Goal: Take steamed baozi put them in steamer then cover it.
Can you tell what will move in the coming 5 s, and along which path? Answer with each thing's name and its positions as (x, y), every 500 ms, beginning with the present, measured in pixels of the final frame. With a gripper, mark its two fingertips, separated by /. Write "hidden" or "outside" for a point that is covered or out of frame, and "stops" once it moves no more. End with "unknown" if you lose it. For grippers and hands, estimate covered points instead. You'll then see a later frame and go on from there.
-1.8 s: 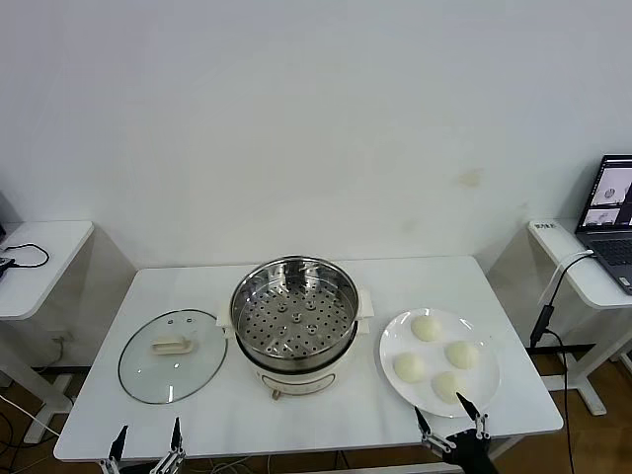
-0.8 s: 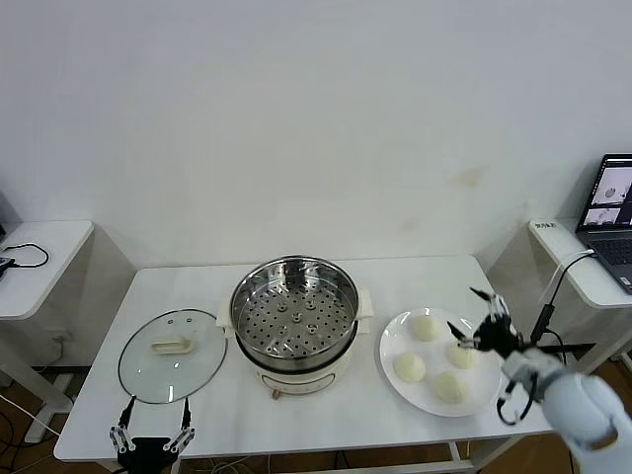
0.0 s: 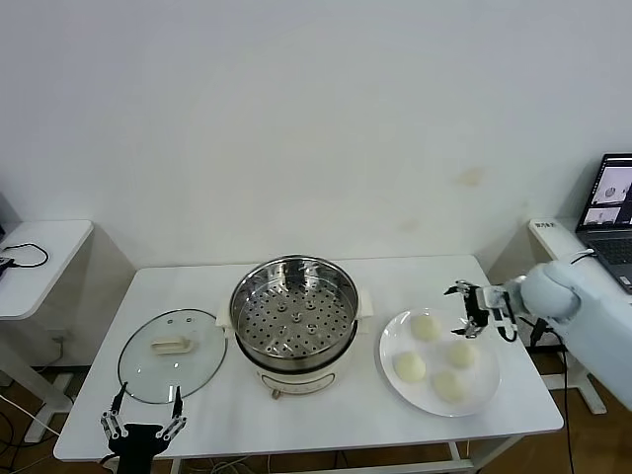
white baozi: (426, 328) (426, 328) (426, 328) (426, 328) (424, 323) (404, 285) (379, 239) (312, 255) (295, 276) (290, 287) (293, 286)
robot's left gripper: (126, 385)/(177, 389) (120, 385)/(171, 389) (119, 384)/(170, 388) (117, 386)/(168, 390) (117, 385)/(168, 389) (117, 383)/(169, 387) (124, 384)/(174, 386) (122, 378)/(173, 380) stops
robot's right gripper: (439, 299)/(447, 333) (426, 307)/(436, 339) (425, 314)/(435, 344) (425, 318)/(433, 343) (425, 312)/(432, 333) (414, 266)/(422, 289) (350, 228)/(362, 252) (294, 251)/(312, 270) (284, 272)/(306, 286) (281, 281)/(304, 292) (281, 268)/(312, 284)

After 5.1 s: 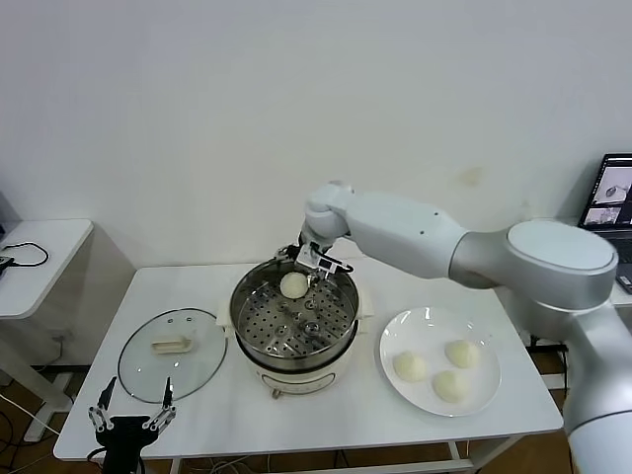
white baozi: (409, 366) (409, 366) (409, 366) (409, 366) (409, 366) (409, 366) (409, 362) (412, 337) (402, 284) (335, 264) (284, 288)
robot's left gripper: (116, 379)/(169, 379) (121, 371)/(173, 373) (119, 366)/(171, 369) (118, 365)/(171, 368) (117, 368)/(169, 370) (116, 369)/(168, 371) (117, 368)/(168, 370) (119, 364)/(171, 367) (123, 358)/(176, 361) (116, 355)/(168, 358) (111, 353)/(165, 356)
robot's right gripper: (280, 264)/(311, 282) (316, 248)/(339, 279) (399, 280)/(414, 317) (425, 321)/(437, 358) (414, 344)/(426, 380) (406, 350)/(417, 384) (406, 353)/(413, 376) (416, 326)/(423, 350) (399, 264)/(405, 290) (327, 252)/(332, 279) (282, 282)/(287, 307)

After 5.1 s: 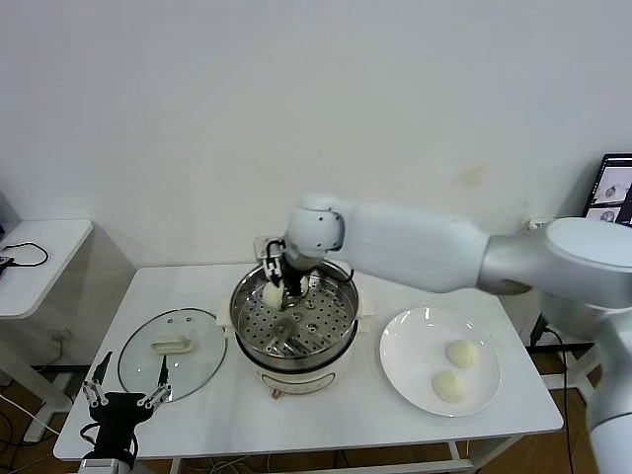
white baozi: (275, 294) (263, 307) stops
white baozi: (449, 386) (449, 386) (449, 386) (449, 386) (449, 386) (449, 386) (449, 386) (449, 386) (449, 382) (451, 362) (430, 304)
robot's left gripper: (111, 354)/(164, 357) (109, 354)/(163, 357) (113, 351)/(167, 354) (122, 352)/(175, 356) (128, 359)/(180, 364) (131, 365)/(183, 369) (130, 366)/(182, 370) (126, 366)/(179, 371) (127, 364)/(180, 368) (127, 361)/(180, 365) (129, 359)/(181, 364)
robot's right gripper: (276, 287)/(280, 312) (267, 296)/(270, 322) (275, 283)/(284, 318) (347, 276)/(364, 313) (423, 320)/(441, 358) (451, 357)/(470, 396) (457, 369)/(474, 406) (448, 367)/(463, 404) (444, 371)/(455, 398) (449, 350)/(457, 374) (432, 286)/(439, 310)

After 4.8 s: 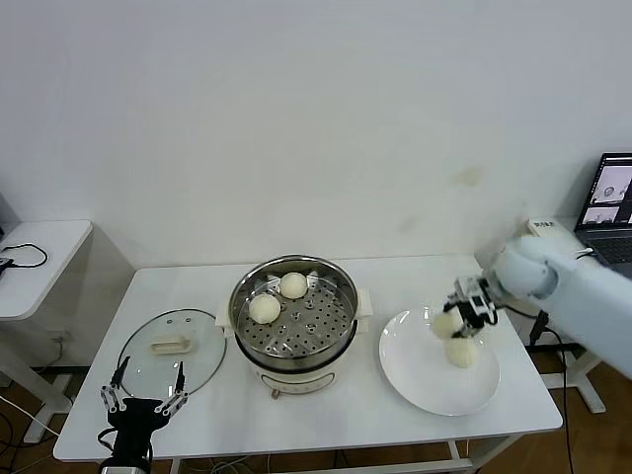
white baozi: (445, 324) (398, 269) (341, 295) (295, 321) (289, 331) stops
robot's right gripper: (443, 309)/(450, 333) (391, 252)/(399, 277) (316, 274)/(330, 297) (286, 316)/(306, 333) (275, 323)/(305, 341) (285, 294)/(316, 319) (354, 272)/(373, 308) (436, 304)/(448, 341) (470, 328)/(480, 363) (466, 335)/(475, 370) (463, 341)/(470, 370)

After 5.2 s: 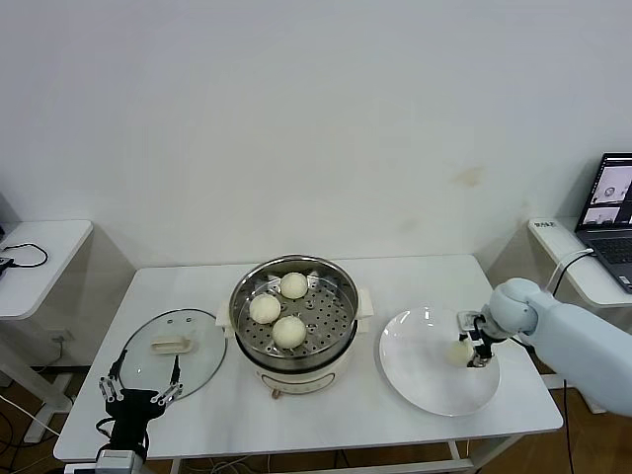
white baozi: (461, 352) (464, 331) (419, 273) (365, 283) (318, 298) (320, 302) stops
robot's left gripper: (126, 352)/(176, 357) (127, 350)/(177, 355) (131, 346)/(181, 352) (126, 346)/(177, 352) (123, 347)/(174, 352) (124, 346)/(175, 351) (124, 346)/(175, 351) (123, 347)/(174, 350) (119, 353)/(169, 355) (107, 350)/(149, 364) (128, 344)/(147, 368)
robot's right gripper: (462, 342)/(469, 367) (465, 322)/(470, 346) (421, 260)/(426, 285) (350, 257)/(354, 284) (325, 288)/(327, 314) (328, 293)/(329, 318) (328, 274)/(328, 310) (326, 262)/(318, 299) (354, 235)/(326, 263) (450, 282)/(414, 293) (509, 326)/(469, 329)

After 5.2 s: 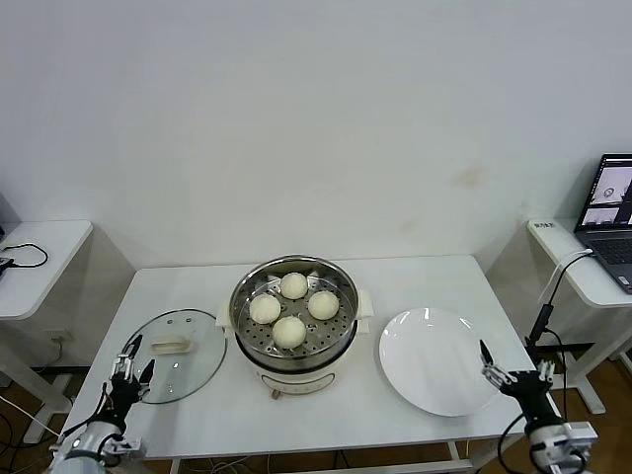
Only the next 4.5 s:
glass lid with cream handle: (173, 355) (173, 355) (173, 355) (173, 355) (173, 355) (166, 353) (139, 343) (144, 320) (161, 301) (214, 297)
robot's left gripper: (138, 337)/(152, 361) (156, 323)/(166, 347) (158, 315)/(167, 339) (157, 307)/(166, 331) (160, 310)/(167, 329) (162, 319)/(164, 323) (137, 309)/(138, 311) (101, 286)/(103, 289) (136, 261)/(138, 263) (204, 256)/(206, 259)
robot's right gripper: (523, 338)/(481, 339) (536, 355)/(493, 354) (534, 365)/(491, 364) (527, 371)/(485, 370) (521, 374)/(479, 373) (518, 372)/(476, 372) (507, 366)/(466, 368) (496, 364)/(455, 369) (494, 360)/(452, 368) (477, 362)/(436, 372)

